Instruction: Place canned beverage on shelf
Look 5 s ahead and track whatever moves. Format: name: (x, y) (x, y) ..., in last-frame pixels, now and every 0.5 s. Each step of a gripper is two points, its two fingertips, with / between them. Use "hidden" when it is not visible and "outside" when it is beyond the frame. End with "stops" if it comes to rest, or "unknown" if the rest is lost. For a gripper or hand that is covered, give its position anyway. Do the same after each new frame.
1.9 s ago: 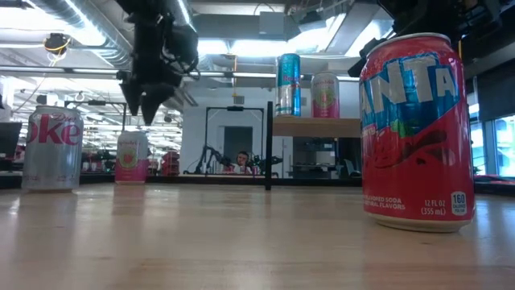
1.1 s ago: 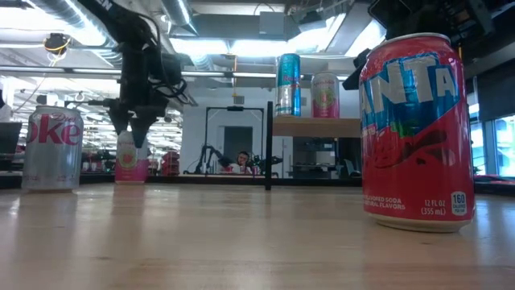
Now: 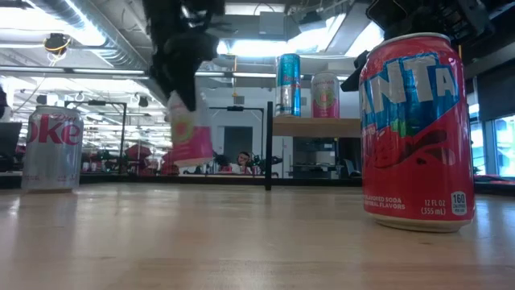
pink and white Spindrift can: (190, 127) (233, 145) (251, 150) (253, 150) (253, 150) (250, 150) (248, 150) (245, 150) (241, 150) (236, 149) (236, 149)
robot's left gripper: (186, 113)/(194, 110) (233, 131)/(245, 128) (237, 130)/(250, 123) (211, 90)/(216, 86) (207, 148)/(214, 148) (224, 139)/(233, 135) (226, 136)/(235, 132) (227, 137)/(235, 132) (228, 135)/(237, 130) (229, 134)/(237, 128) (222, 145)/(225, 140)
robot's right gripper: (367, 79)/(342, 96) (365, 99)/(341, 113) (362, 99)/(338, 112) (352, 91)/(331, 106) (290, 87)/(278, 102) (253, 105)/(251, 115) (249, 110)/(249, 118) (251, 92)/(251, 104) (242, 121)/(243, 128) (239, 118)/(239, 127) (241, 124)/(241, 135)

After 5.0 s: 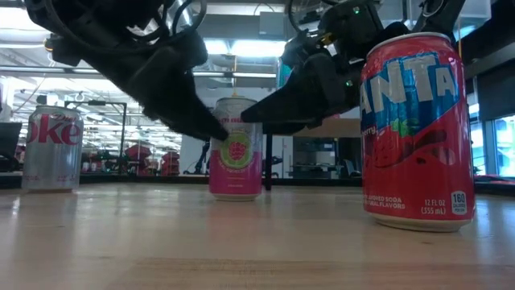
pink and white Spindrift can: (236, 149) (236, 149) (240, 135) (302, 52) (335, 53) (331, 83) (330, 88) stops
robot's left gripper: (222, 145)/(225, 140) (214, 160)/(218, 163) (212, 168)/(216, 173) (213, 167)/(217, 171) (213, 166)/(218, 170) (214, 166)/(219, 170) (213, 166)/(219, 170) (213, 166)/(218, 170) (213, 166)/(219, 169) (238, 142)/(245, 133) (285, 157)/(303, 148)
robot's right gripper: (241, 124)/(241, 135) (222, 137)/(226, 145) (219, 128)/(222, 134) (289, 47)/(289, 61) (319, 59)/(325, 67) (316, 84)/(323, 90) (316, 90)/(325, 95) (313, 84)/(323, 90) (319, 49)/(327, 57) outside/(372, 29) (510, 78)/(449, 117)

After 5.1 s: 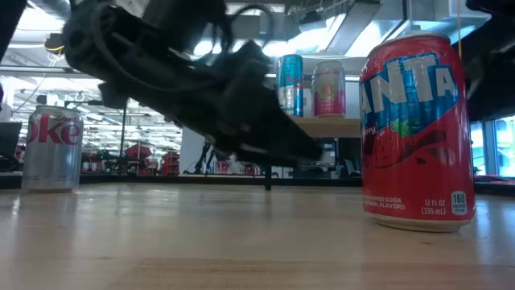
red Fanta can: (416, 134) (416, 134) (413, 134) (412, 134) (412, 133) (407, 133) (399, 95) (391, 44) (383, 44) (372, 74) (364, 95)
robot's left gripper: (300, 166)/(322, 159) (319, 162)/(347, 153) (341, 150)/(359, 141) (340, 158)/(354, 151) (338, 159)/(353, 151) (338, 158)/(353, 151) (338, 159)/(353, 152) (329, 175)/(337, 170) (327, 175)/(337, 171) (328, 172)/(338, 175) (326, 184)/(333, 191)
robot's right gripper: outside/(459, 136) (462, 147)/(427, 177) (448, 157)/(424, 178) (494, 93)/(449, 130) (441, 57)/(401, 89) (401, 98)/(366, 120) (389, 116)/(366, 127) (385, 19)/(374, 37) (379, 39)/(378, 48) (362, 66)/(365, 73) (357, 91)/(360, 97)

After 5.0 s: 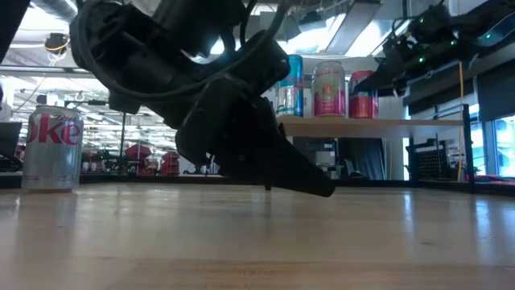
robot's left gripper: (326, 184)/(333, 191) (327, 184)/(333, 190) (327, 183)/(332, 191) (337, 167)/(354, 178) (248, 116)/(270, 101) outside outside outside outside outside outside
robot's right gripper: (357, 91)/(360, 97) (353, 93)/(358, 100) (359, 61)/(364, 71) outside/(363, 0) outside/(391, 5) outside outside outside outside outside outside

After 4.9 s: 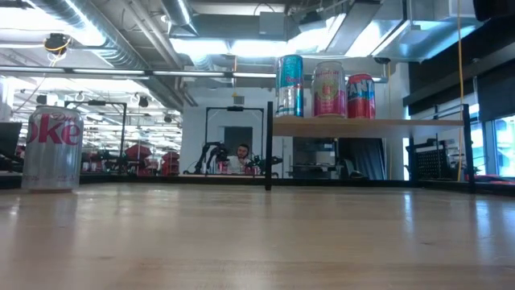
red Fanta can: hidden hidden (281, 118) (280, 124) (278, 132) (279, 137) (284, 139) (286, 140) (286, 141) (285, 142) (318, 103)
robot's left gripper: outside (242, 68)/(257, 27) (294, 103)/(284, 87) (288, 133)/(256, 126) (270, 77)/(240, 59) (203, 100)/(182, 90) (225, 145)/(254, 140) (226, 150)/(260, 154) (206, 157)/(230, 173) (212, 169)/(236, 187) (211, 166)/(235, 184)
robot's right gripper: outside outside outside/(503, 66) (504, 31)/(423, 78) (423, 53)/(384, 88) (392, 86)/(351, 102) (319, 129)/(310, 129) (327, 126)/(312, 133) (329, 128)/(312, 133) (287, 144)/(276, 148) (253, 147)/(248, 148)

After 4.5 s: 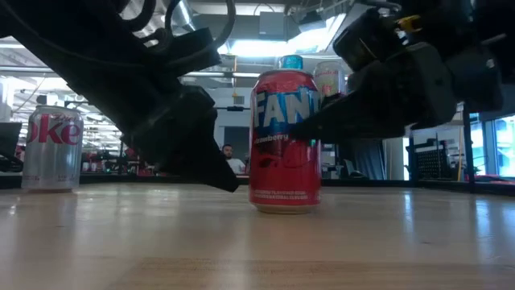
red Fanta can: (285, 142) (318, 103) (352, 65) (377, 37) (373, 56) (369, 74) (367, 89) (372, 77) (374, 83) (371, 87) (369, 89)
robot's left gripper: (212, 169)/(236, 187) (211, 166)/(235, 184) (218, 159)/(248, 167) (222, 167)/(253, 181) (221, 167)/(251, 182) (221, 167)/(251, 182) (221, 167)/(251, 182) (221, 167)/(251, 182) (223, 169)/(253, 183) stops
robot's right gripper: (287, 144)/(276, 148) (253, 147)/(248, 148) (316, 47)/(313, 57) (360, 48)/(366, 52) (359, 75)/(367, 79) (349, 93)/(358, 97) (346, 98)/(358, 102) (358, 69)/(367, 76) (360, 77)/(368, 82) (352, 92)/(363, 97) (358, 60)/(369, 71)

